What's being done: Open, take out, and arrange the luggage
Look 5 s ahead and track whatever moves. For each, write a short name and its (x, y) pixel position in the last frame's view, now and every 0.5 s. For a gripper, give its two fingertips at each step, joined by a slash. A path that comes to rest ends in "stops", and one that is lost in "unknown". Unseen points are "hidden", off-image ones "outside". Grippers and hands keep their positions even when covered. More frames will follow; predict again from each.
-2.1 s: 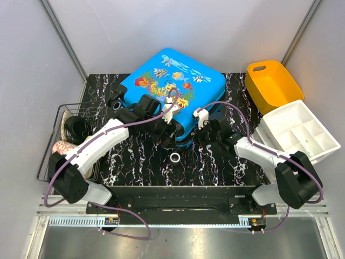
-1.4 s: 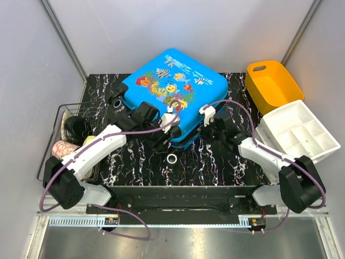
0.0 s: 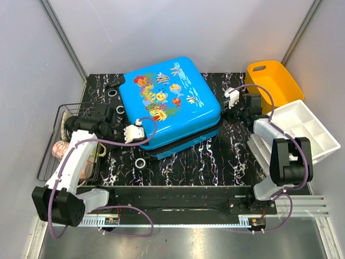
blue fish-print suitcase: (169, 108) (169, 108) (169, 109) (177, 104) (175, 103) (173, 102) stops
robot's left gripper: (125, 140)/(126, 155) (118, 117)/(130, 120) (129, 103)/(139, 100) (141, 81)/(150, 84) (128, 82)/(140, 82) (101, 97)/(113, 87) (113, 103)/(122, 89) (118, 97)/(125, 85) (117, 98)/(123, 85) (115, 98)/(119, 90) (114, 97)/(119, 90)
robot's right gripper: (222, 116)/(222, 116) (221, 115)/(221, 115) (214, 135)/(214, 135) (209, 142)/(209, 142) (215, 131)/(215, 131) (208, 135)/(208, 135) (204, 138)/(204, 138) (203, 138)/(203, 138) (203, 139)/(203, 139) (206, 137)/(206, 137) (219, 117)/(219, 117)

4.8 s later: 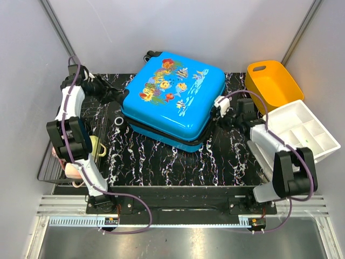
blue fish-print suitcase: (172, 101) (171, 102) (165, 111) stops
robot's left gripper: (115, 99)/(119, 91) (112, 96)/(118, 89) (108, 93)/(114, 87) (108, 93)/(114, 88) (108, 93)/(115, 88) (108, 94)/(115, 89) (108, 95)/(117, 90) (109, 93)/(117, 89) (109, 93)/(117, 89) stops
robot's right gripper: (217, 123)/(217, 123) (214, 120)/(214, 120) (199, 139)/(199, 139) (216, 126)/(216, 126) (225, 111)/(225, 111) (219, 101)/(219, 101) (218, 103)/(218, 103) (218, 104)/(218, 104) (211, 100)/(211, 100) (207, 84)/(213, 74) (216, 57)/(229, 45)

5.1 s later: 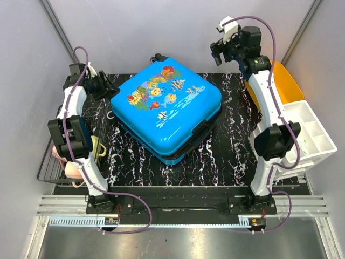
blue fish-print suitcase: (165, 110) (167, 111) (168, 114) (168, 112) (167, 106) (166, 102) (166, 101) (165, 100) (165, 98) (164, 93) (166, 87)
robot's left gripper: (110, 96)/(118, 90) (110, 103)/(118, 98) (110, 105)/(118, 99) (110, 108)/(117, 102) (114, 117)/(119, 109) (108, 116)/(120, 109) (102, 111)/(112, 124) (114, 111)/(118, 126) (113, 111)/(117, 121) (108, 87)/(116, 94) (111, 73)/(118, 78)
robot's right gripper: (213, 55)/(228, 43) (208, 131)/(220, 130) (207, 139)/(217, 142) (209, 138)/(210, 138) (214, 113)/(214, 113) (213, 107)/(213, 107) (212, 106)/(212, 106) (211, 104)/(211, 104) (208, 98)/(218, 100) (212, 86)/(227, 82) (186, 95)/(195, 82)

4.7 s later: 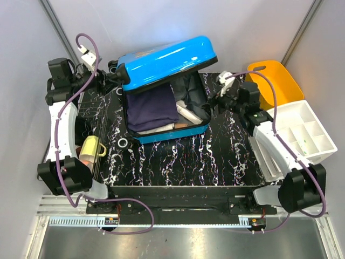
blue fish-print suitcase: (166, 90) (166, 84) (153, 71) (153, 70) (152, 73) (151, 77) stops
white drawer organizer: (293, 140) (293, 140) (293, 140) (293, 140) (293, 140) (293, 140) (293, 140) (294, 141) (301, 149) stops
folded navy garment: (151, 104) (151, 104) (151, 104) (151, 104) (150, 108) (149, 112) stops
robot's left gripper: (109, 76)/(117, 82) (107, 72)/(118, 77) (126, 96)/(137, 112) (147, 126)/(151, 140) (141, 143)/(141, 146) (137, 149)/(138, 157) (133, 126)/(141, 143) (130, 108)/(144, 119) (131, 107)/(145, 115) (127, 104)/(141, 111) (127, 103)/(140, 111)
robot's right gripper: (200, 106)/(211, 96) (178, 72)/(188, 59) (167, 44)/(180, 30) (166, 38)/(180, 23) (168, 37)/(183, 22) (177, 37)/(193, 25) (206, 60)/(224, 49) (248, 108)/(266, 102) (266, 117)/(285, 112) (239, 88)/(256, 84) (238, 84)/(255, 80)

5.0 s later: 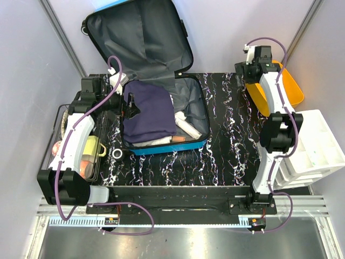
orange plastic bin: (274, 87) (274, 87) (255, 93) (244, 100) stops
robot's left gripper: (127, 103)/(140, 111) (127, 103)/(140, 111) (127, 104)/(140, 111) (129, 107)/(142, 114) (147, 119)/(156, 133) (149, 128)/(151, 135) (154, 124)/(154, 124) (155, 120)/(156, 121) (153, 121)/(154, 122) (154, 127)/(155, 128) (154, 124)/(155, 126)
robot's right gripper: (239, 83)/(256, 80) (245, 86)/(259, 84) (238, 90)/(238, 90) (217, 84)/(227, 89) (214, 56)/(223, 68) (213, 27)/(216, 45) (201, 67)/(208, 79) (172, 94)/(181, 104) (167, 98)/(176, 107) (162, 100)/(169, 106) (165, 97)/(165, 97)

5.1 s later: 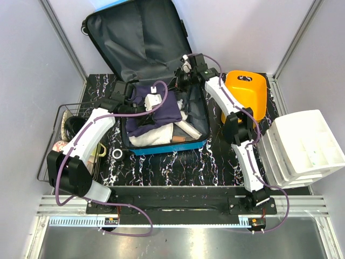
folded navy garment: (153, 108) (178, 94) (199, 86) (214, 89) (228, 91) (235, 93) (231, 95) (226, 97) (226, 97) (230, 96) (226, 97)
robot's left gripper: (155, 121)/(155, 123) (173, 102)/(173, 104) (205, 96)/(205, 98) (235, 102)/(235, 104) (226, 103)/(230, 116) (206, 79)/(213, 94) (182, 89)/(191, 100) (176, 90)/(186, 102) (176, 93)/(185, 105) (175, 96)/(184, 108) (174, 98)/(183, 110)
robot's right gripper: (165, 92)/(165, 92) (189, 74)/(189, 74) (222, 69)/(222, 69) (257, 77)/(257, 77) (253, 85)/(253, 85) (253, 91)/(253, 91) (239, 99)/(239, 99) (229, 101)/(229, 101) (242, 93)/(249, 91) (256, 73)/(272, 70) (259, 91)/(263, 91)

